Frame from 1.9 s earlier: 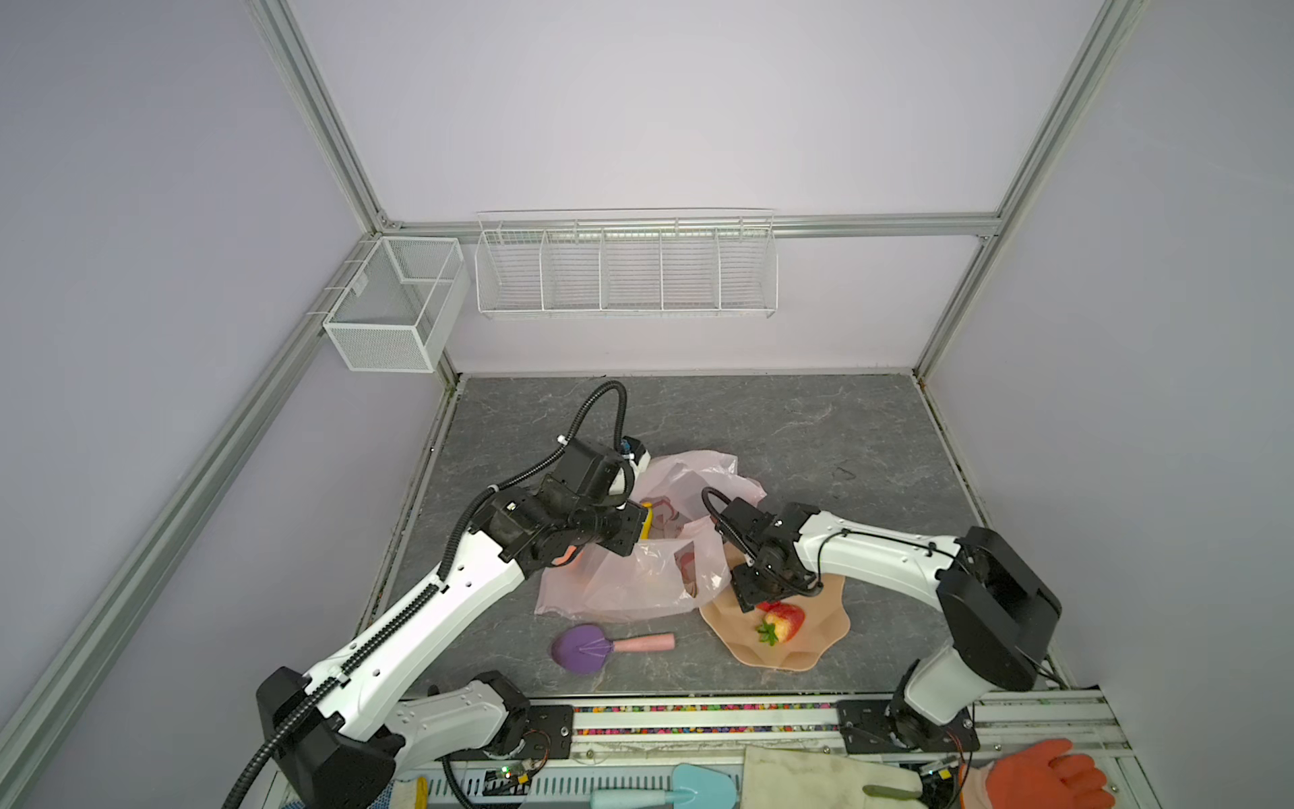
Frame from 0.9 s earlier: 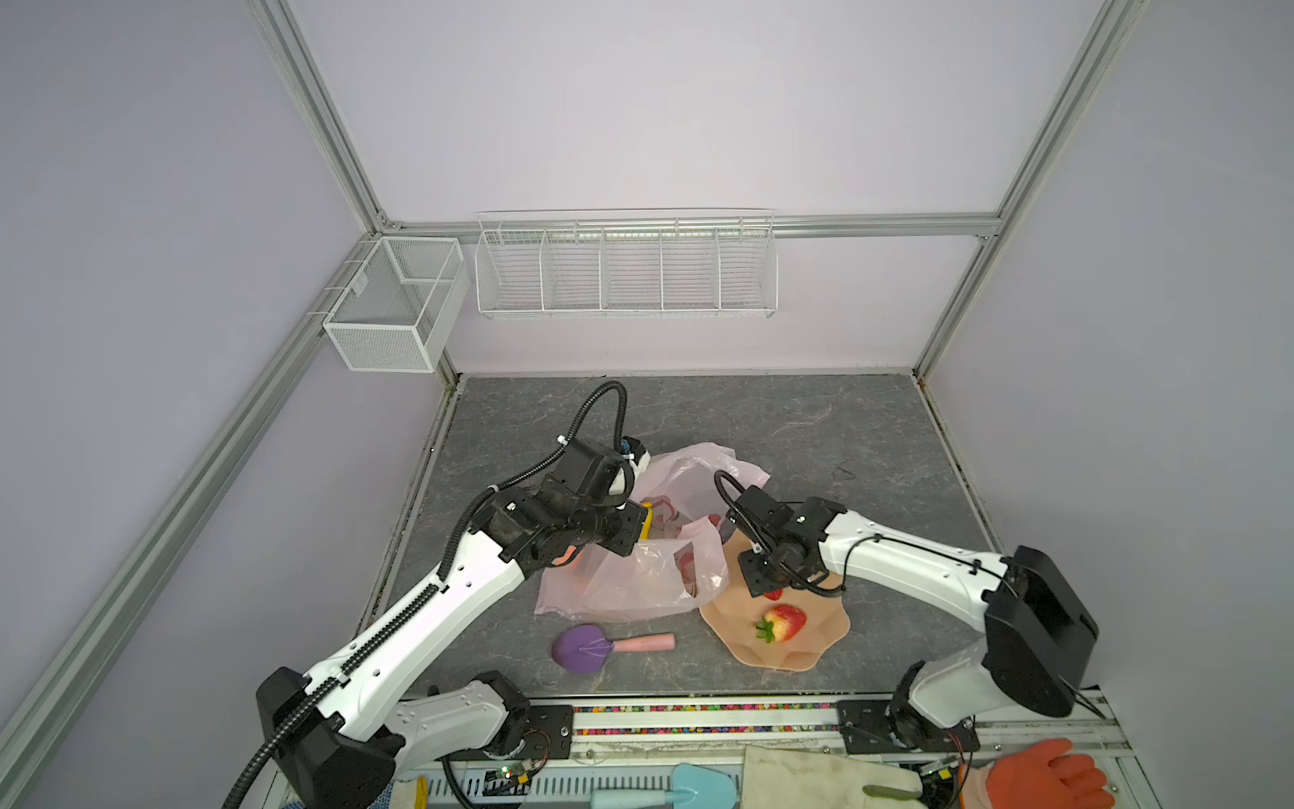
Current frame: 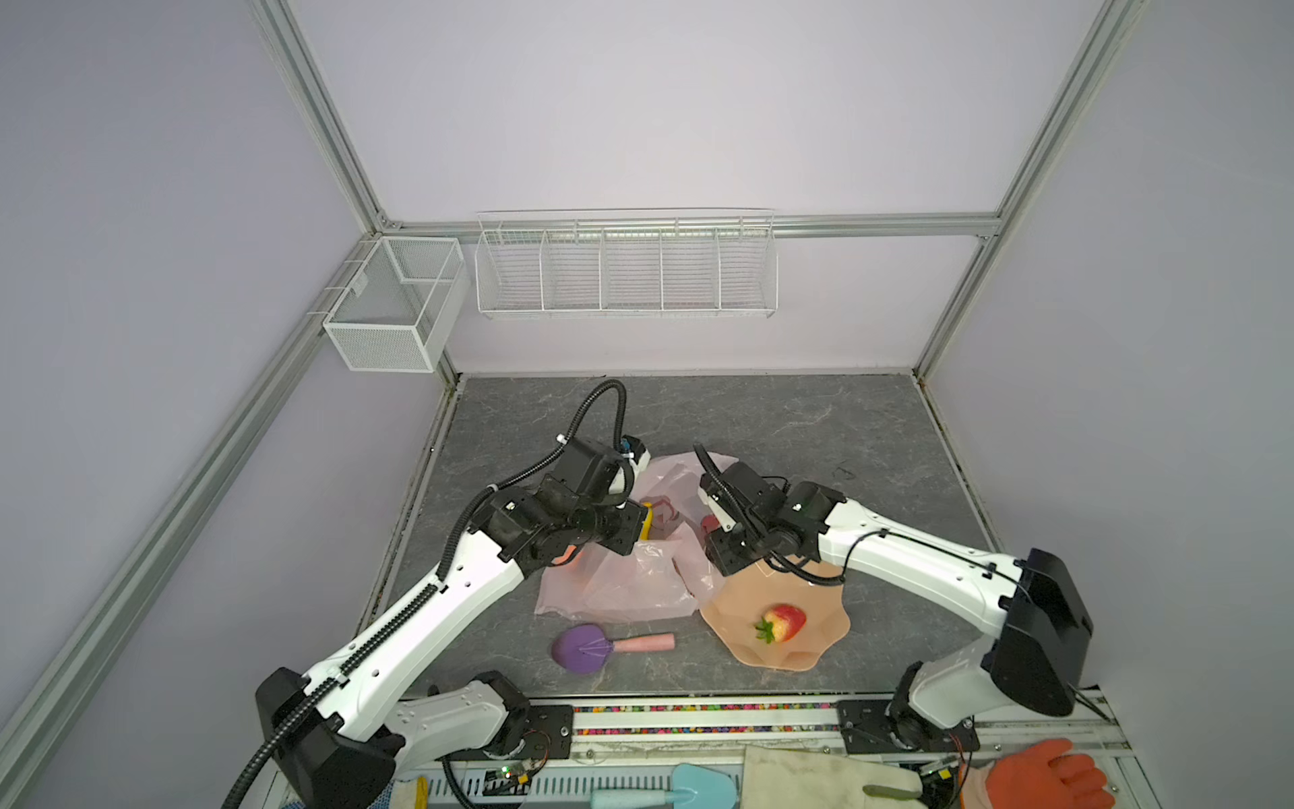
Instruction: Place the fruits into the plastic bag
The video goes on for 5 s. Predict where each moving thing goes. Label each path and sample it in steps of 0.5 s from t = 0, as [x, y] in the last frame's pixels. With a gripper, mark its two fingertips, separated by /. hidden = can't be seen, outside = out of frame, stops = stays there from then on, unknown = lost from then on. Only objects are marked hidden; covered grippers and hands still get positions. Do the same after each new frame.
robot's right gripper: [709, 556]/[731, 545] [676, 551]/[698, 542] [643, 548]/[664, 549] [621, 546]/[652, 555] [626, 538]/[667, 547] [662, 533]/[704, 540] [702, 530]/[747, 533] [717, 535]/[764, 537] [748, 580]/[800, 582] [755, 615]/[809, 624] [740, 617]/[787, 624]

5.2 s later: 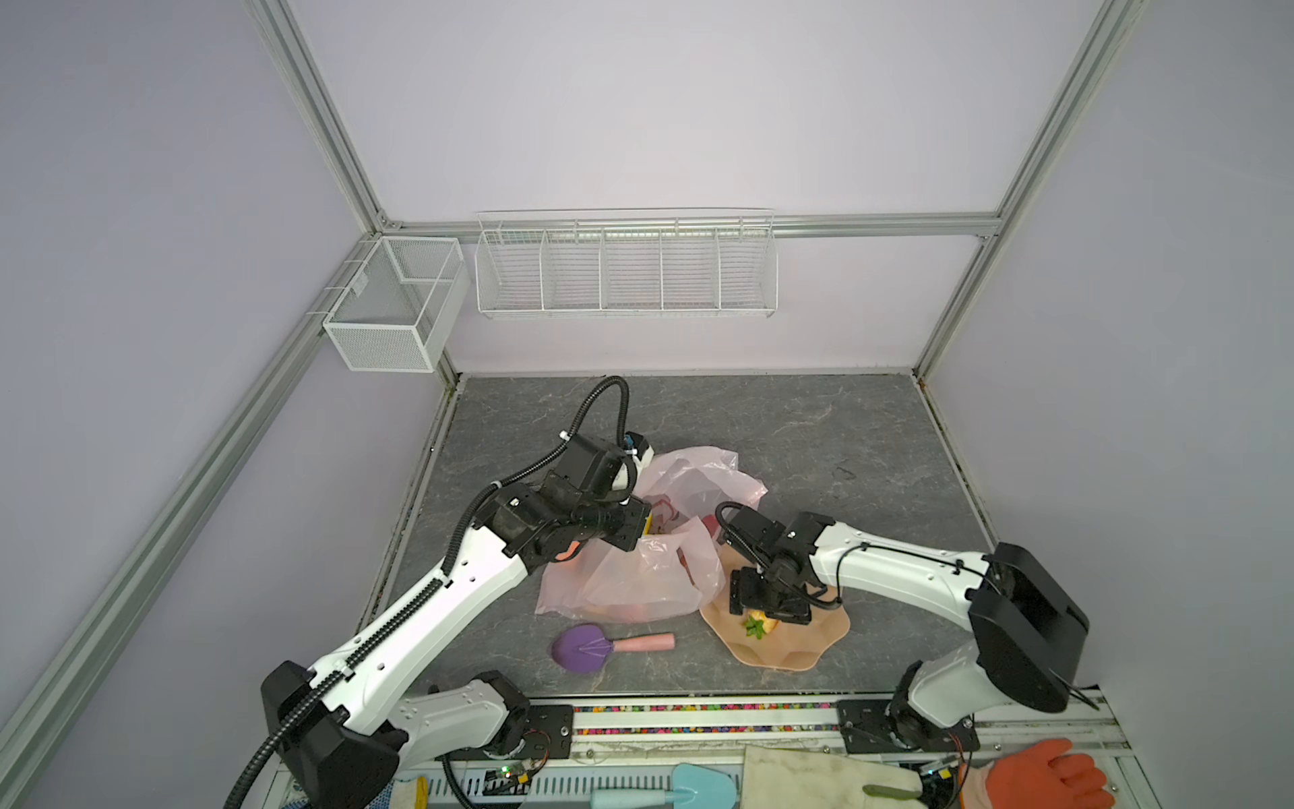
large red-yellow strawberry: [764, 617] [758, 615] [758, 615] [762, 576] [757, 566] [726, 542] hidden hidden hidden hidden hidden
robot's right gripper: [736, 611]/[781, 619] [737, 606]/[774, 609] [745, 607]/[772, 609] [747, 569]/[771, 569] [747, 558]/[768, 552] [705, 539]/[724, 529] [669, 538]/[687, 533] [642, 539]/[661, 541] [623, 531]/[661, 545] [646, 521]/[689, 532] [697, 518]/[743, 519]

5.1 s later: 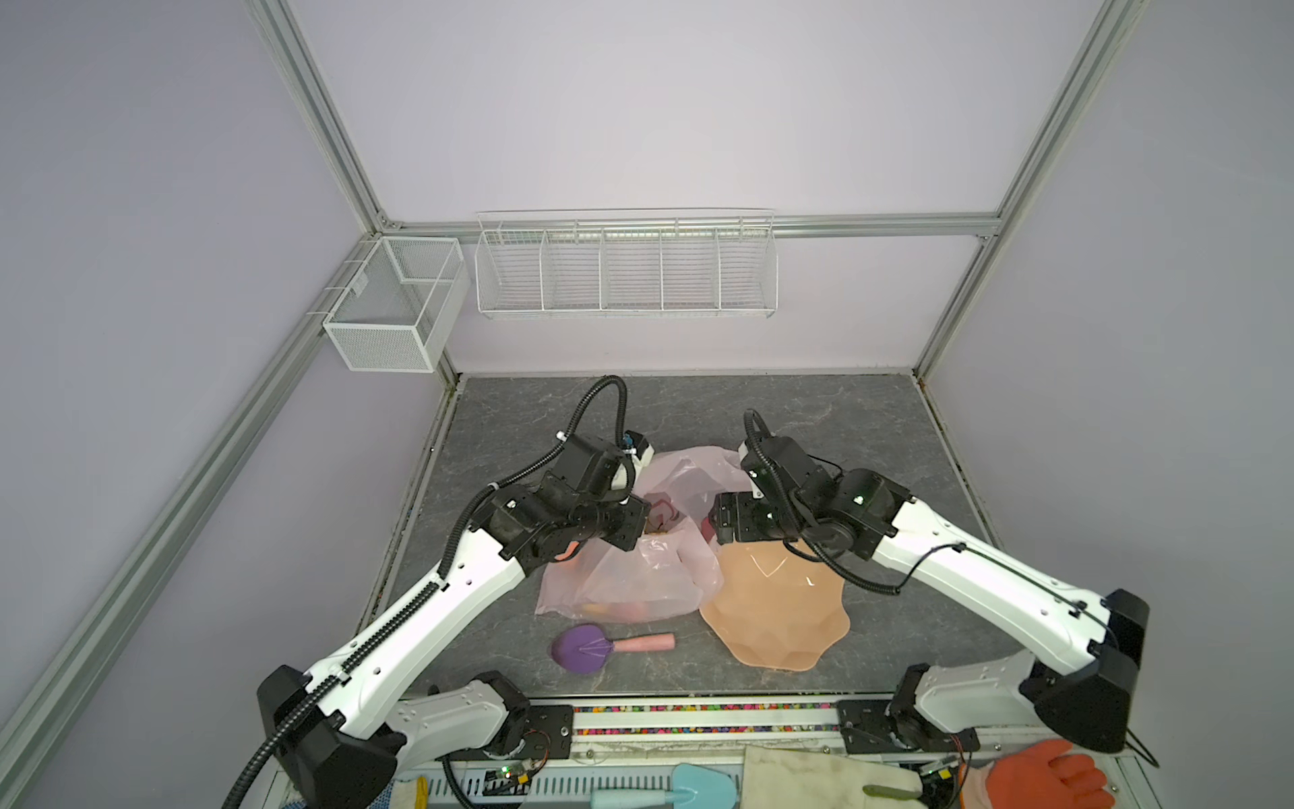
robot's left gripper: [644, 512]/[645, 513] [648, 513]/[648, 513] [648, 511]/[649, 512] [648, 512]/[649, 512] [647, 513]/[648, 513] [646, 448]/[684, 467] [686, 503]/[719, 531] [680, 521]/[714, 553] [678, 530]/[714, 560] [694, 481]/[735, 508] [712, 542]/[747, 580]
robot's right gripper: [710, 518]/[757, 516] [722, 525]/[765, 504] [717, 497]/[758, 469] [732, 489]/[774, 461] [739, 488]/[779, 463] [742, 482]/[744, 481] [742, 482]/[743, 481] [746, 487]/[748, 486] stops

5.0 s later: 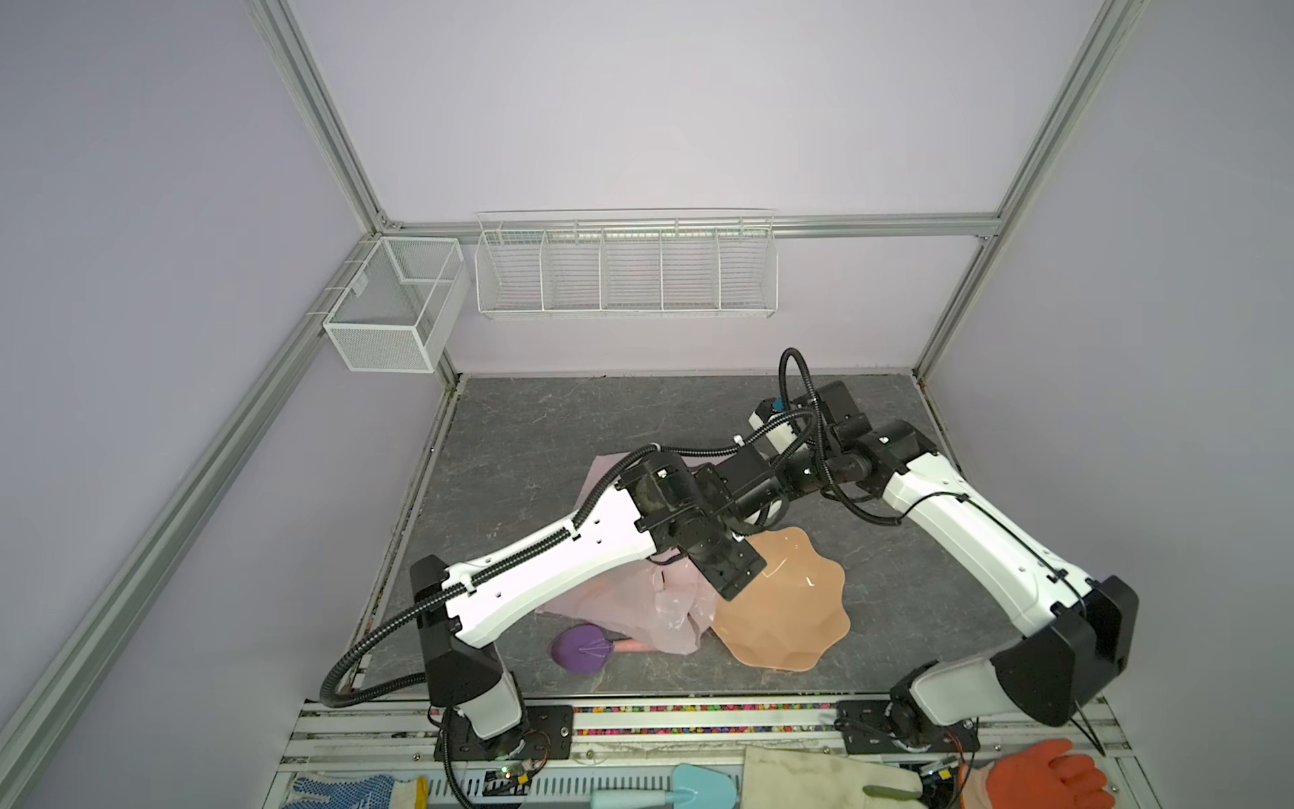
pink plastic bag: [651, 548] [651, 544] [651, 540] [654, 508] [683, 467] [744, 416] [788, 387] [784, 399] [779, 410] [785, 438] [788, 479]
robot's left gripper: [712, 544]/[746, 582] [686, 558]/[713, 594] [671, 569]/[688, 592] [655, 513]/[655, 514] [599, 343]/[600, 343] [658, 269]/[659, 269] [695, 288]/[695, 288] [691, 325]/[691, 325] [674, 322]/[693, 322] [601, 284]/[650, 274] [575, 364]/[626, 355]
robot's right gripper: [754, 486]/[755, 485] [755, 487]/[756, 487] [756, 489]/[758, 488] [753, 461]/[755, 461] [757, 362]/[758, 363] [869, 310]/[870, 312] [902, 343]/[902, 344] [881, 364]/[882, 366] [857, 360]/[872, 380] [931, 378]/[964, 413] [899, 497]/[933, 537]

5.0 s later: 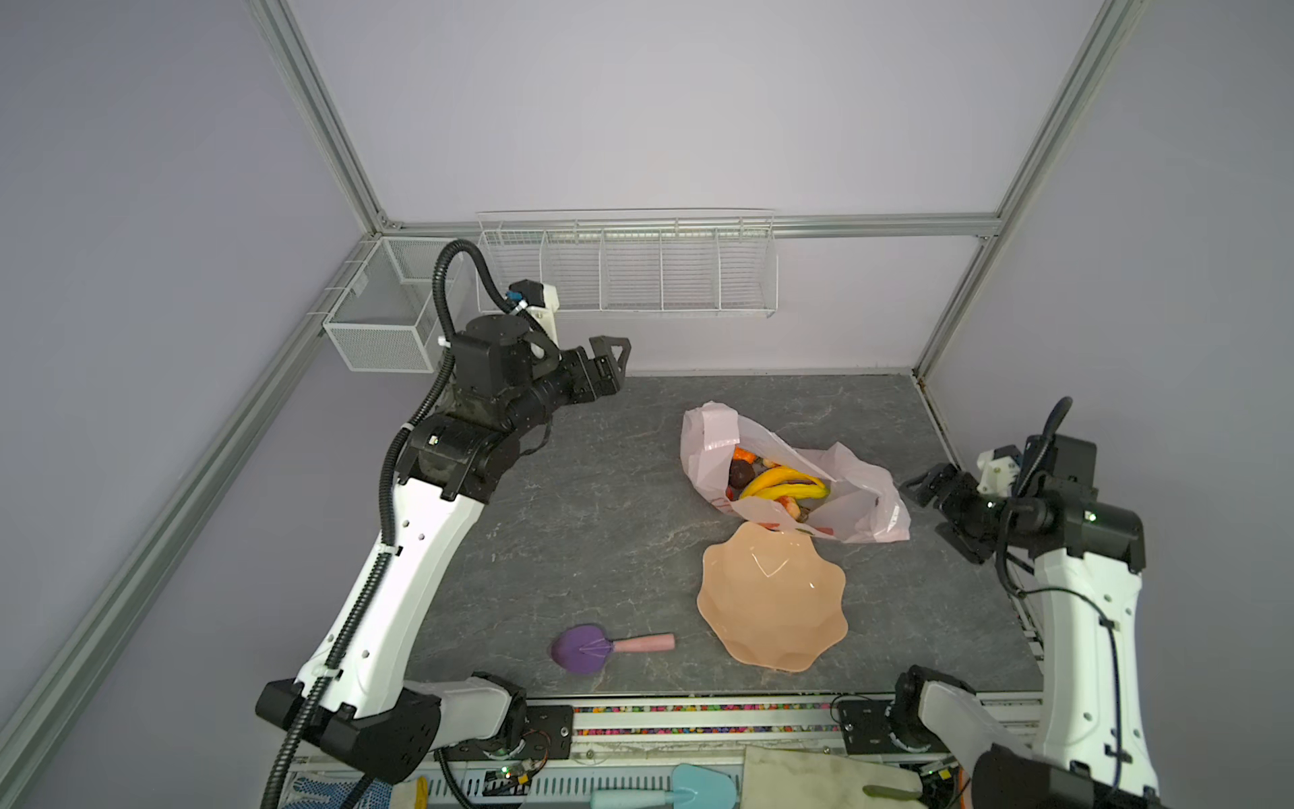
peach scalloped bowl: [772, 597] [772, 597] [774, 596] [777, 595] [780, 595] [743, 573] [700, 555] [681, 553] stops
robot's left gripper: [576, 355]/[627, 345] [635, 537]/[671, 536] [695, 578]/[721, 577] [708, 582]/[719, 582] [714, 577]/[715, 577] [677, 566]/[677, 566] [628, 548]/[629, 548] [593, 539]/[635, 529] [474, 478]/[528, 454] [452, 517]/[507, 496] [480, 501]/[531, 488]
robot's right gripper: [902, 487]/[937, 526] [876, 553]/[907, 595] [877, 532]/[906, 572] [877, 521]/[903, 561] [880, 509]/[905, 548] [880, 507]/[905, 546] [882, 496]/[906, 536] [916, 455]/[949, 492] [933, 455]/[978, 481] [891, 511]/[938, 525] [854, 503]/[899, 510]

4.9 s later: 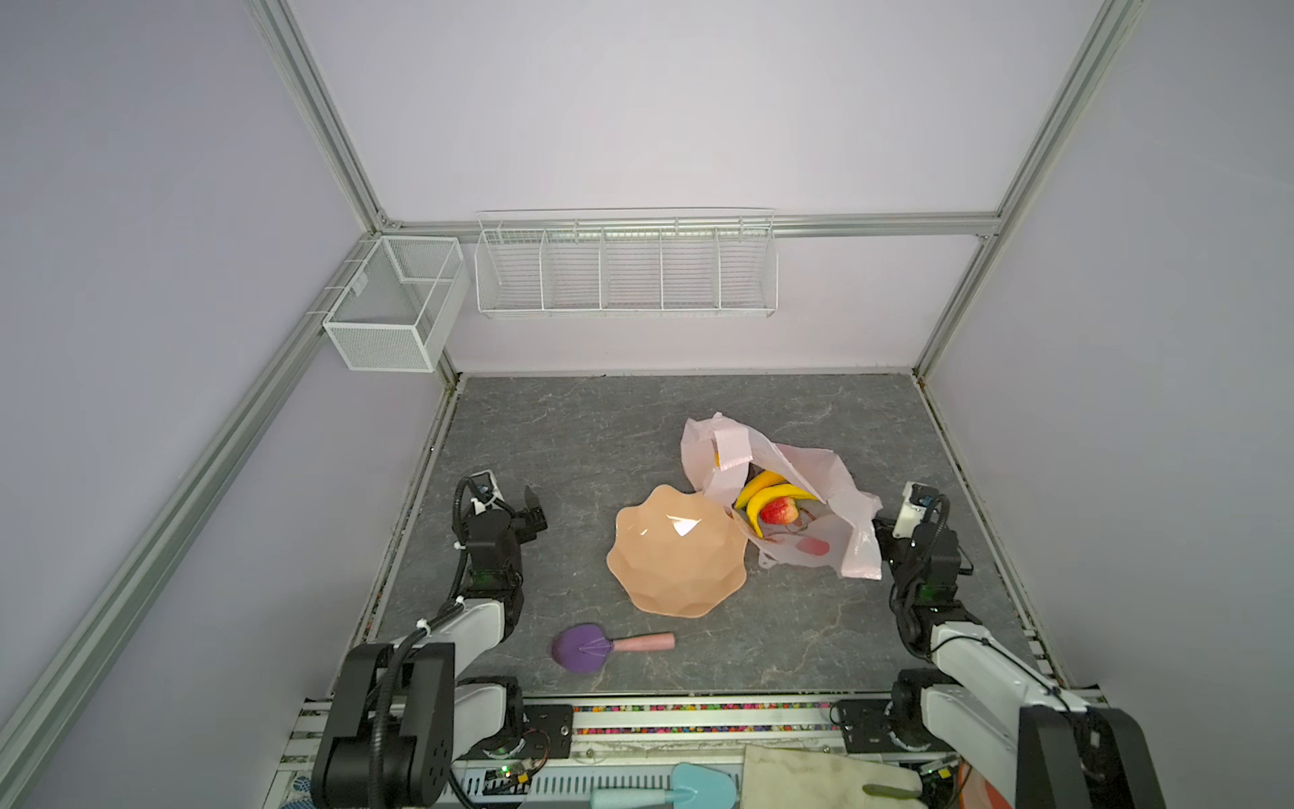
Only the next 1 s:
robot's left gripper: [476, 506]/[527, 491] [488, 489]/[537, 480] [489, 478]/[538, 470]
robot's right gripper: [863, 505]/[908, 514] [857, 489]/[904, 495] [859, 476]/[904, 483]

